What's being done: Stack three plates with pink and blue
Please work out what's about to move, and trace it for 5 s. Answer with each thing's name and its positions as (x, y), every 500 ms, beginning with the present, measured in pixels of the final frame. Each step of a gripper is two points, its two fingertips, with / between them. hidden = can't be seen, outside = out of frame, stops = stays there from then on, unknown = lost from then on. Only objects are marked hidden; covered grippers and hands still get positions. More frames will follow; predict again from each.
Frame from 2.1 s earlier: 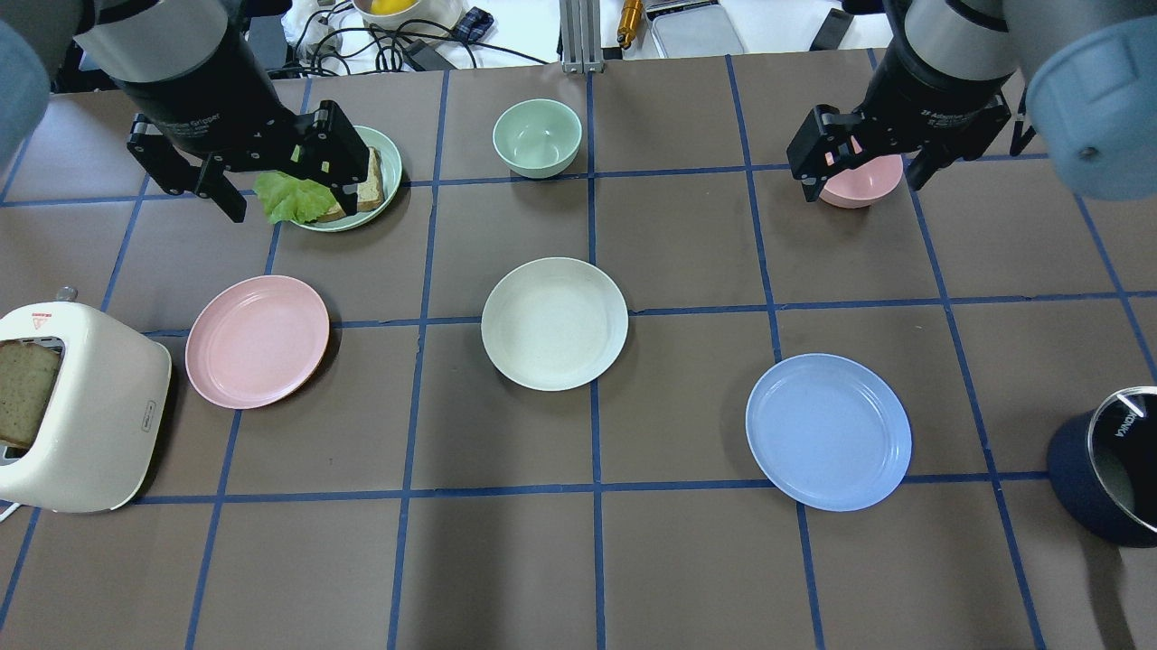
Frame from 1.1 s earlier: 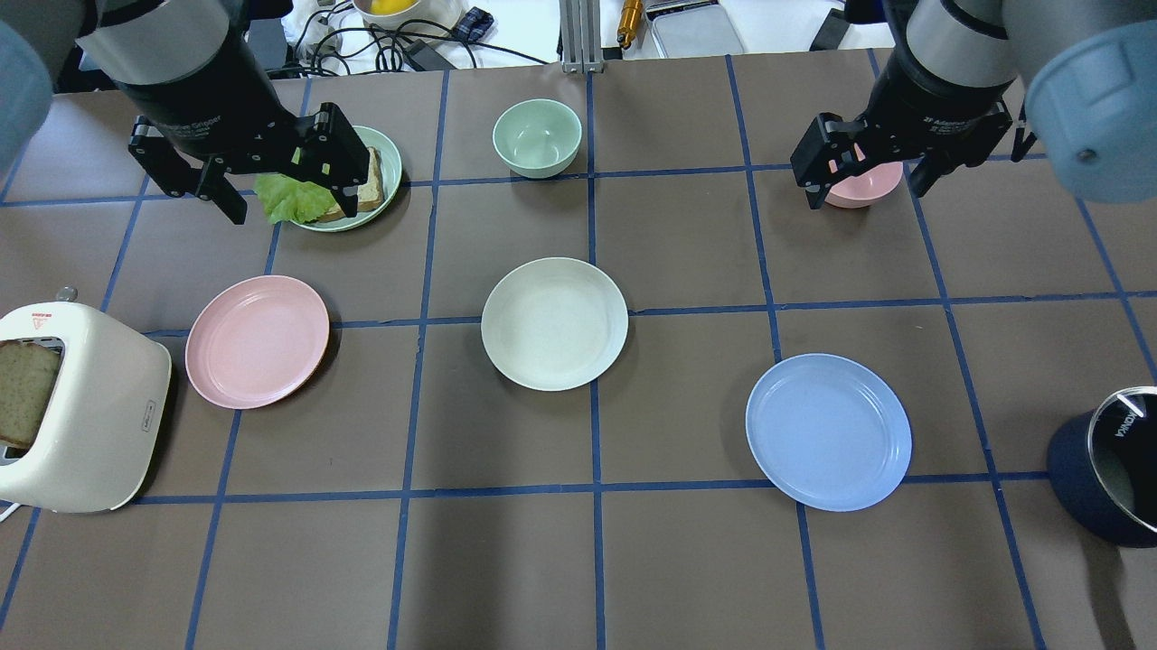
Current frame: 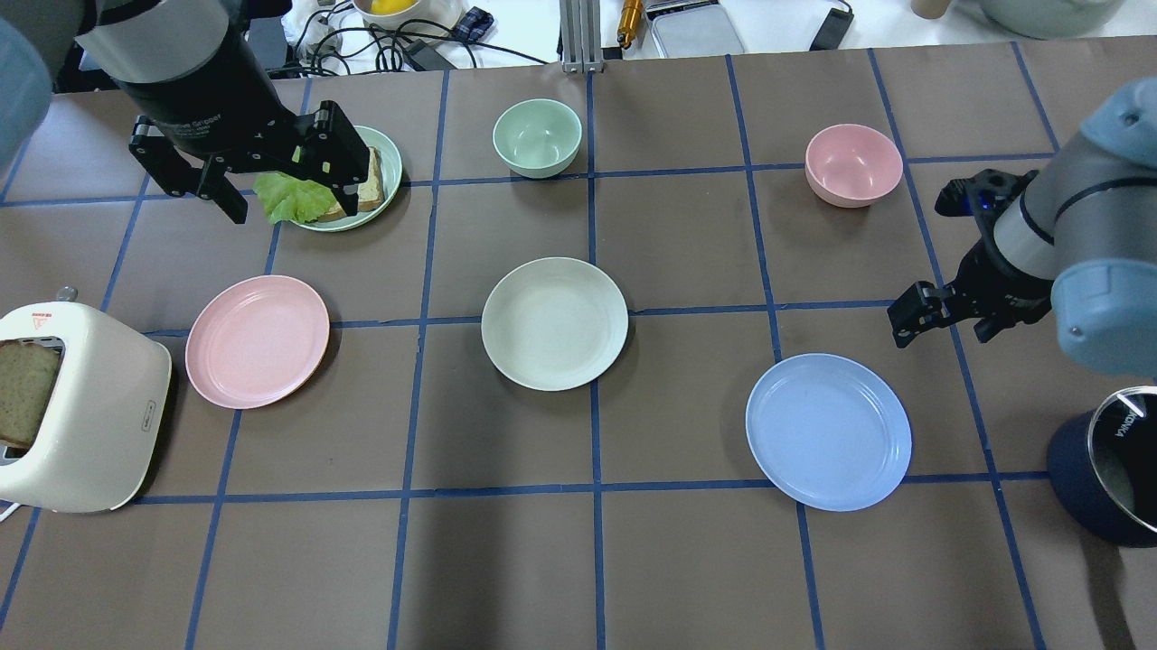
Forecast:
pink plate: (257, 341) (257, 341) (257, 341) (257, 341) (257, 341) (255, 345) (269, 334) (317, 302) (430, 308) (515, 315) (552, 323)
blue plate: (828, 432) (828, 432) (828, 432) (824, 432) (821, 432) (819, 419) (824, 406) (833, 390) (836, 384) stops
robot's left gripper: (251, 216)/(351, 208) (291, 254)/(377, 247) (320, 307)/(389, 301) (297, 324)/(363, 321) (288, 332)/(349, 328) (320, 335)/(333, 334) (333, 328)/(335, 327) (381, 291)/(383, 291) (490, 281)/(492, 281) (600, 305)/(602, 304) (619, 311)/(627, 310)
robot's right gripper: (900, 340)/(975, 337) (877, 392)/(948, 389) (864, 416)/(932, 414) (870, 418)/(937, 421) (871, 416)/(908, 419) (889, 415)/(892, 416) (897, 402)/(901, 402) (909, 385)/(912, 385) (914, 377)/(918, 377) stops

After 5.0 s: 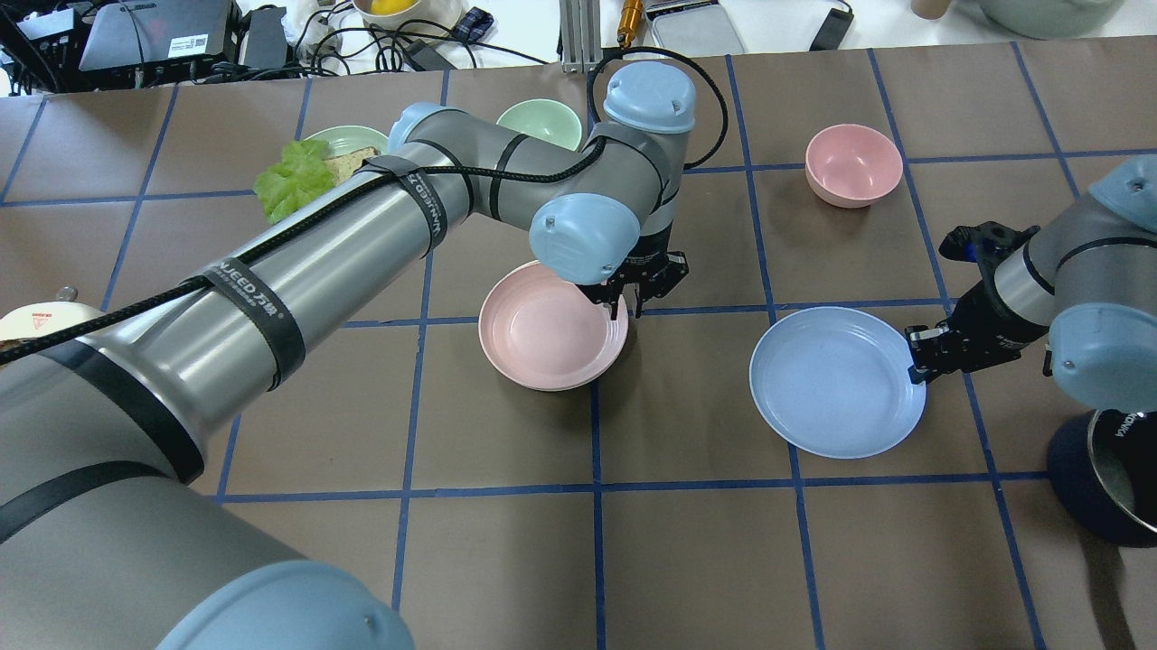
blue plate: (837, 381) (835, 370) (760, 341) (649, 313) (596, 308) (574, 314) (555, 320) stops
robot's left gripper: (618, 310)/(628, 309) (535, 239)/(602, 231) (450, 171)/(539, 164) (398, 156)/(493, 147) (328, 192)/(424, 184) (316, 217)/(410, 207) (307, 228)/(402, 218) (296, 224)/(393, 213) stops
robot's right gripper: (914, 377)/(918, 377) (913, 370)/(916, 370) (859, 337)/(862, 337) (722, 312)/(725, 313) (656, 313)/(659, 314) (636, 316)/(639, 317) (625, 314)/(642, 320) (665, 240)/(730, 253) (750, 213)/(837, 209) (825, 214)/(921, 206) (832, 201)/(932, 194)

